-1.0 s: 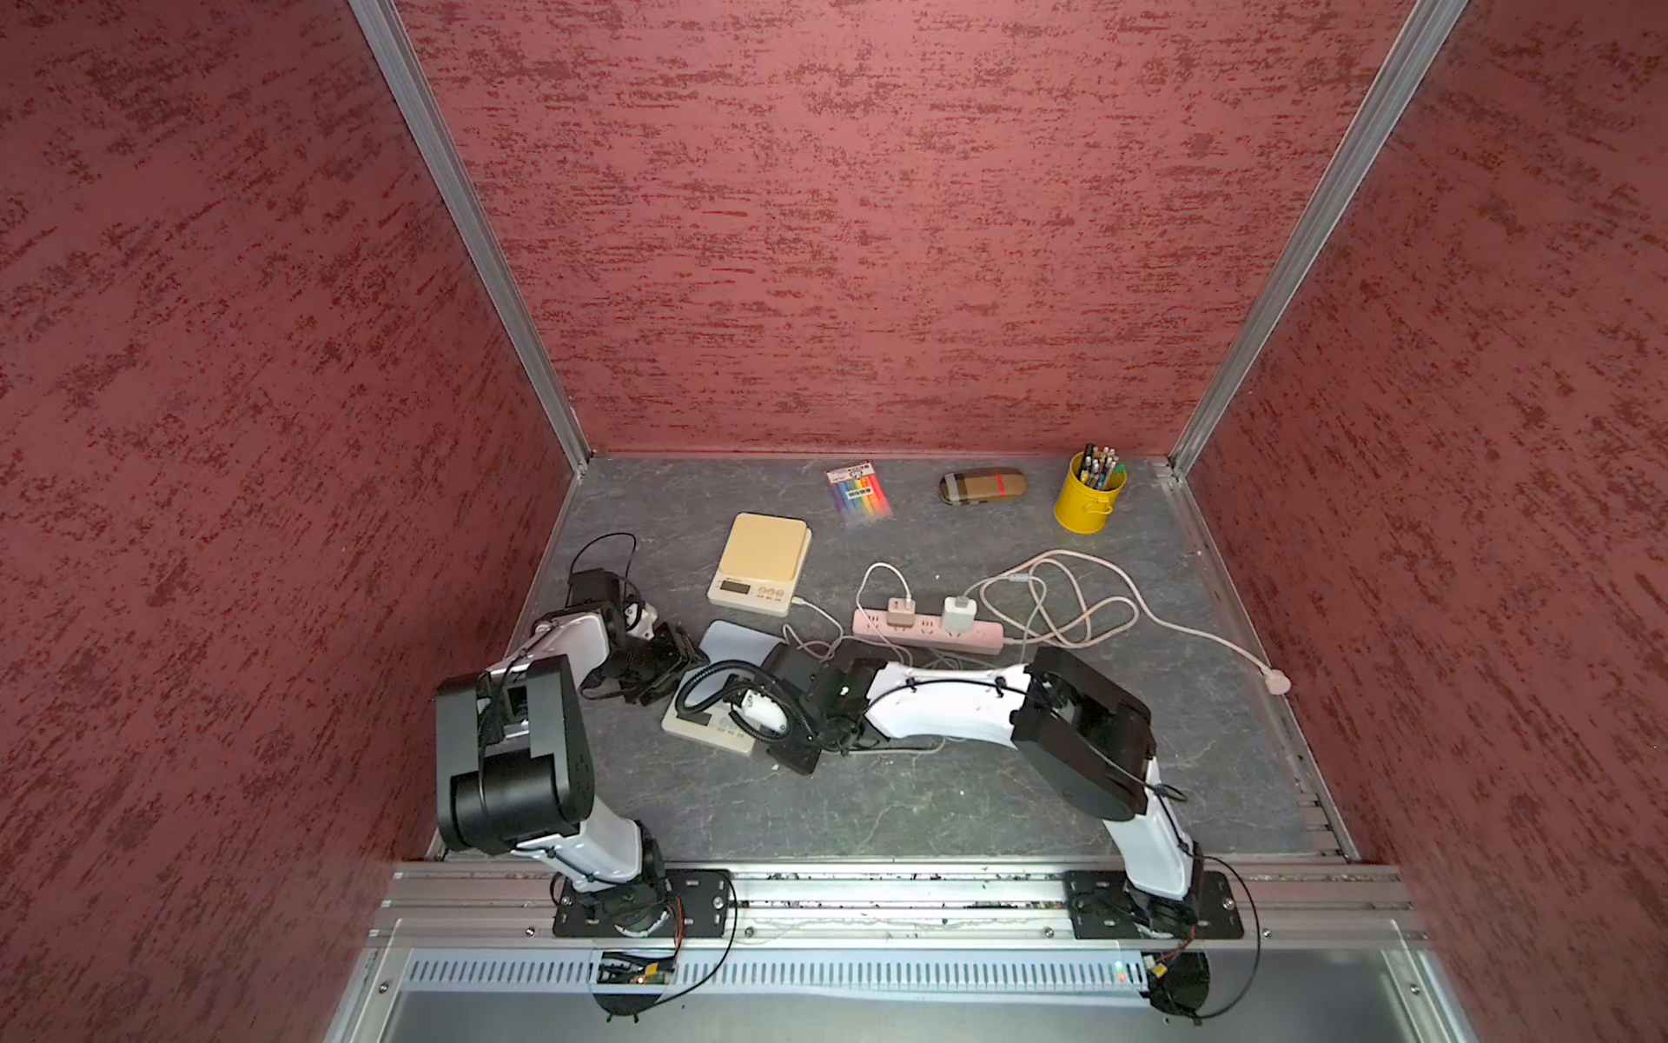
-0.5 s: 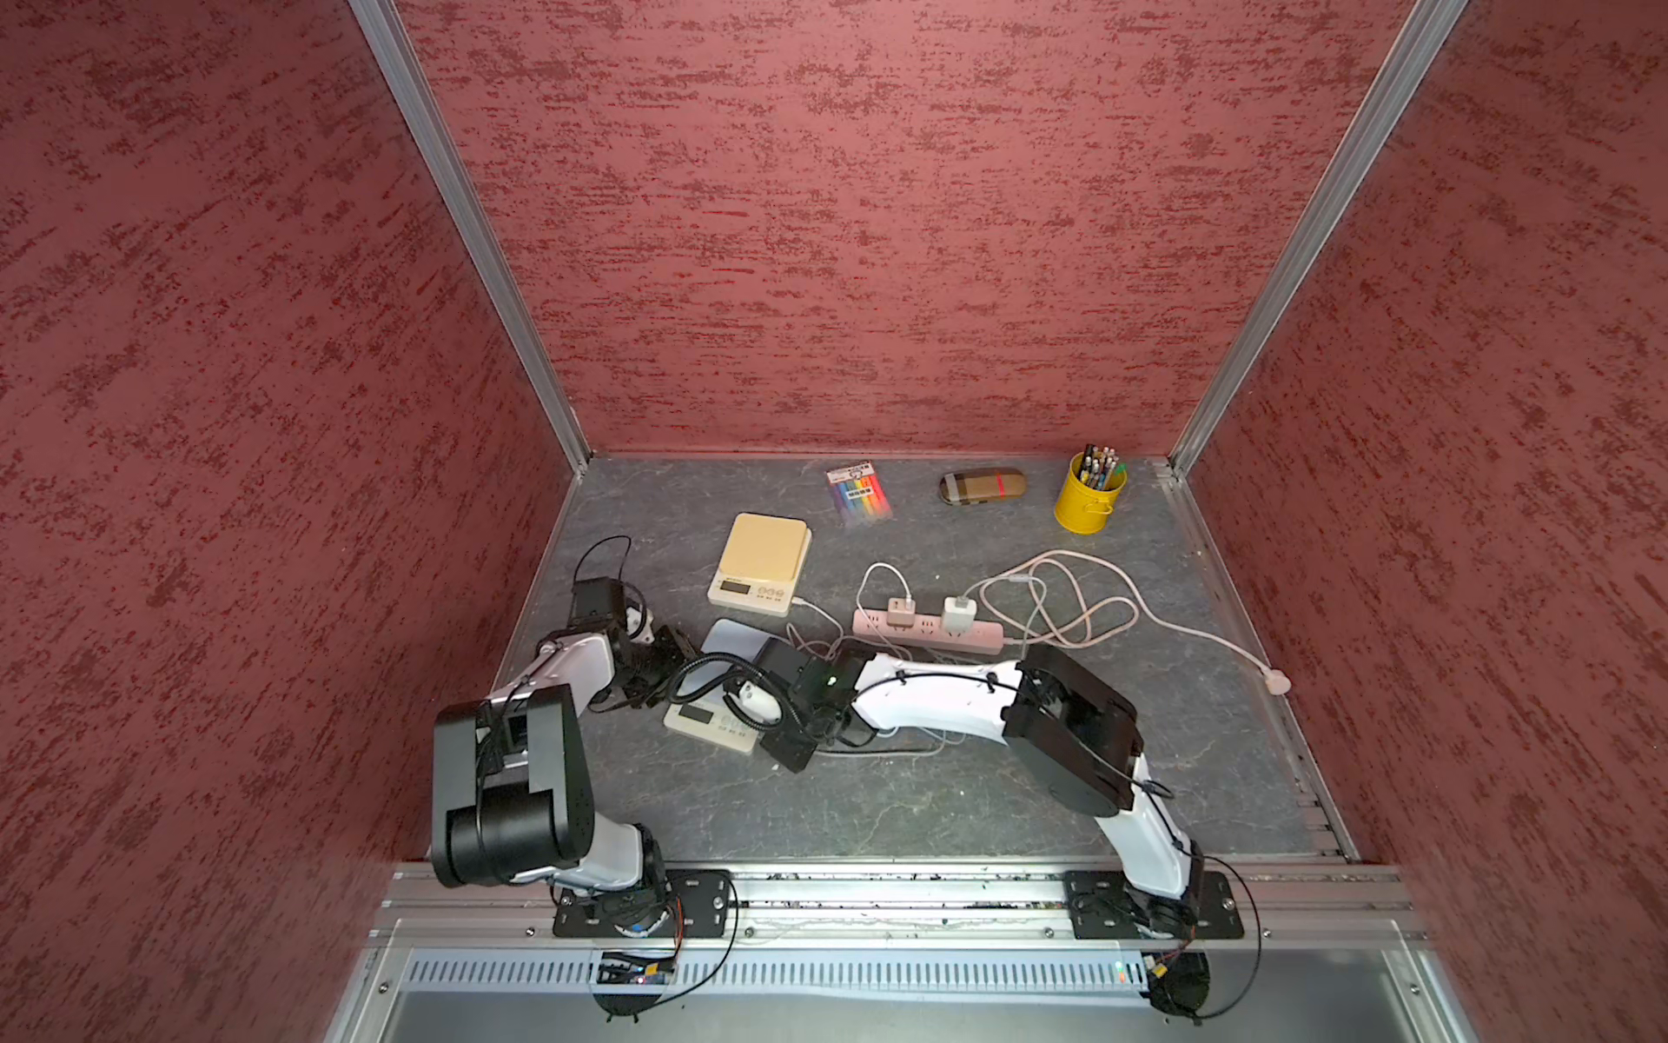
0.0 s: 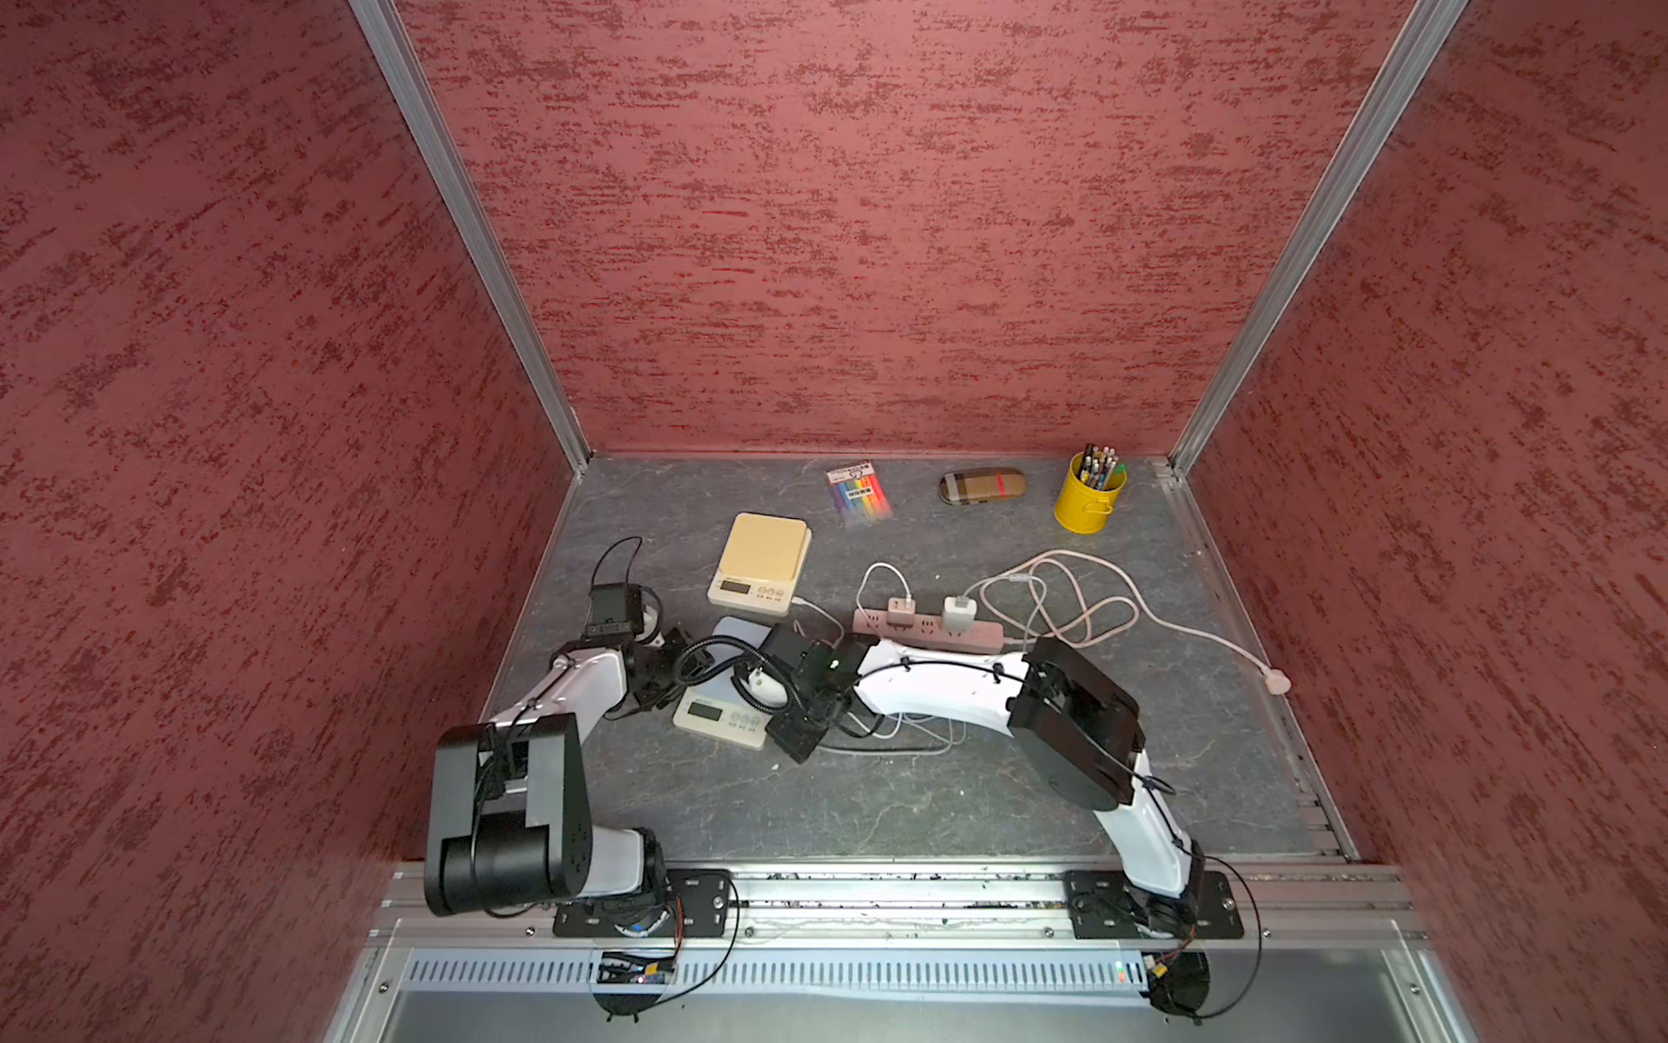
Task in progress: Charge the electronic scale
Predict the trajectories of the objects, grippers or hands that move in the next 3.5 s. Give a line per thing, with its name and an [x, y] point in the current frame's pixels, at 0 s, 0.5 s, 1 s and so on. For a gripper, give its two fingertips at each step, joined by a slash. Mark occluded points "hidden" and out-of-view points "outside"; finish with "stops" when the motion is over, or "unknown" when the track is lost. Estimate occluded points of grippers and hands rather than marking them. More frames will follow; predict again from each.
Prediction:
robot's left gripper: [692, 684]/[715, 664] [701, 680]/[723, 661] [667, 685]/[699, 653] [636, 623]/[692, 595] [643, 606]/[701, 597] [663, 599]/[720, 597] [660, 583]/[719, 582] [660, 581]/[719, 581]
robot's right gripper: [785, 736]/[785, 735] [790, 734]/[792, 731] [761, 714]/[799, 670] [801, 606]/[857, 559] [1060, 554]/[1129, 557] [1093, 564]/[1162, 573] [1093, 590]/[1158, 600] [1106, 583]/[1169, 599]

